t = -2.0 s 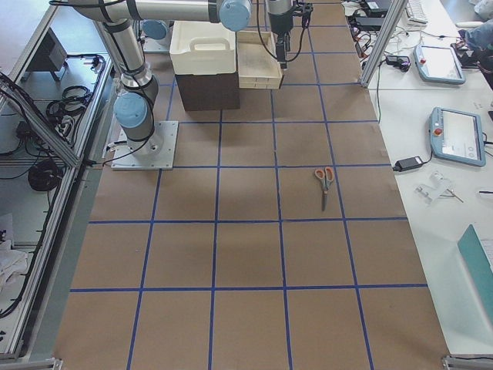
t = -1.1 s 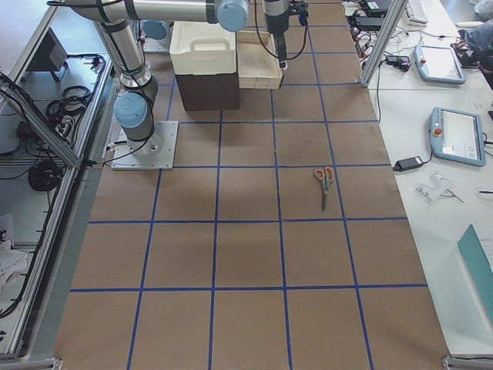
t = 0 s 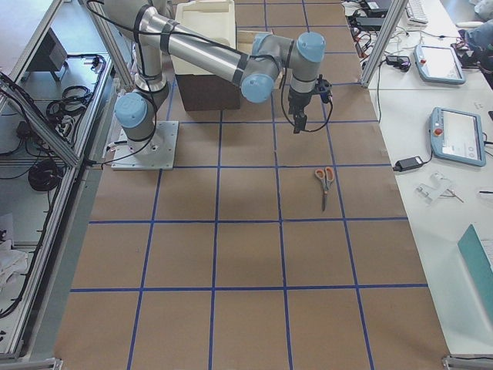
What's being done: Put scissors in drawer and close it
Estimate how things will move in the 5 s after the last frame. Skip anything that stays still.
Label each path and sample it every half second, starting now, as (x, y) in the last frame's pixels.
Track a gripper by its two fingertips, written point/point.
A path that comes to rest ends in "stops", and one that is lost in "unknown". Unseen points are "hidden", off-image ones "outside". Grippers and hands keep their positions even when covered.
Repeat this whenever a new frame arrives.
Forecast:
robot's right gripper: (291, 113)/(296, 131) (299, 149)/(308, 168) (304, 168)/(322, 181) (305, 179)/(327, 185) (309, 185)/(330, 187) (312, 189)/(331, 191) (314, 188)/(330, 190) (316, 187)/(330, 189) (315, 188)/(328, 190) (315, 189)/(326, 190) (315, 186)/(323, 187)

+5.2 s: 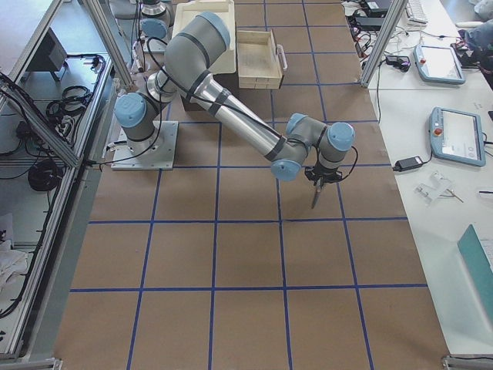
orange-handled scissors: (320, 183) (320, 183) (320, 183) (320, 183) (320, 183) (319, 178) (309, 139) (298, 100) (287, 63) (275, 43) (268, 43)
robot's right gripper: (315, 184)/(321, 184) (315, 185)/(323, 186) (313, 183)/(329, 184) (313, 184)/(327, 184) (314, 185)/(326, 185) (316, 185)/(324, 186) (318, 171)/(325, 171) (303, 114)/(311, 114) (281, 64)/(288, 65) (270, 48)/(277, 49) (261, 47)/(267, 48)

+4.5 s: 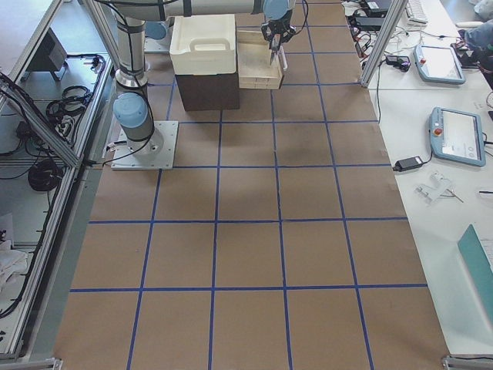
orange-handled scissors: (275, 43) (268, 43) (261, 45) (260, 59) stops
robot's left gripper: outside outside outside outside outside outside outside/(282, 6) (292, 18)/(295, 28) (297, 35)/(299, 46) (295, 48)/(296, 60) (290, 51)/(290, 63)
robot's right gripper: (270, 48)/(277, 49) (261, 47)/(268, 48) (257, 49)/(263, 50) (256, 50)/(263, 51) (250, 47)/(269, 49) (253, 41)/(272, 44) (256, 43)/(276, 51) (265, 49)/(281, 61) (265, 50)/(276, 64) (264, 45)/(268, 60) (263, 38)/(265, 54)

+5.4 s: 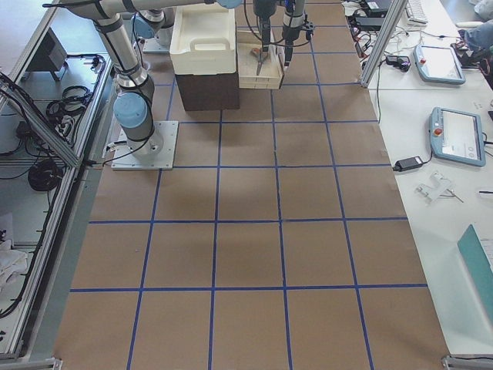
orange-handled scissors: (260, 59) (258, 59) (257, 59) (256, 59) (253, 59) (251, 59) (248, 59) (246, 59) (243, 59) (239, 59) (234, 59)
wooden drawer with white handle: (260, 60) (258, 60) (256, 60) (254, 60) (251, 60) (248, 60) (245, 60) (243, 60) (240, 60) (236, 60) (231, 60)
robot's left gripper: (287, 52)/(287, 64) (284, 51)/(284, 63) (282, 51)/(281, 63) (279, 48)/(278, 60) (276, 47)/(275, 59) (272, 46)/(271, 58) (270, 47)/(270, 58) (267, 44)/(266, 56) (264, 44)/(263, 55) (260, 43)/(260, 55) (256, 44)/(255, 56)

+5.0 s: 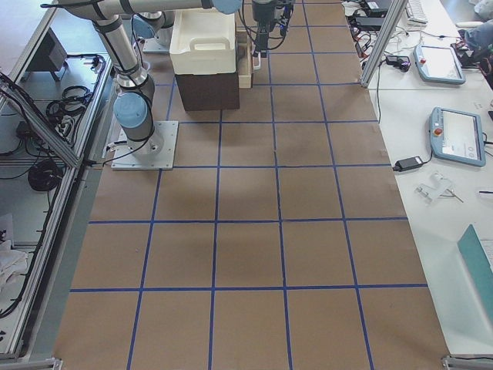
wooden drawer with white handle: (231, 60) (229, 60) (227, 60) (224, 60) stops
robot's left gripper: (256, 44)/(255, 56) (252, 42)/(251, 53) (248, 40)/(247, 52) (245, 40)/(245, 52) (241, 39)/(241, 51) (238, 38)/(238, 50) (243, 35)/(244, 46) (268, 20)/(269, 31) outside/(276, 7) outside outside

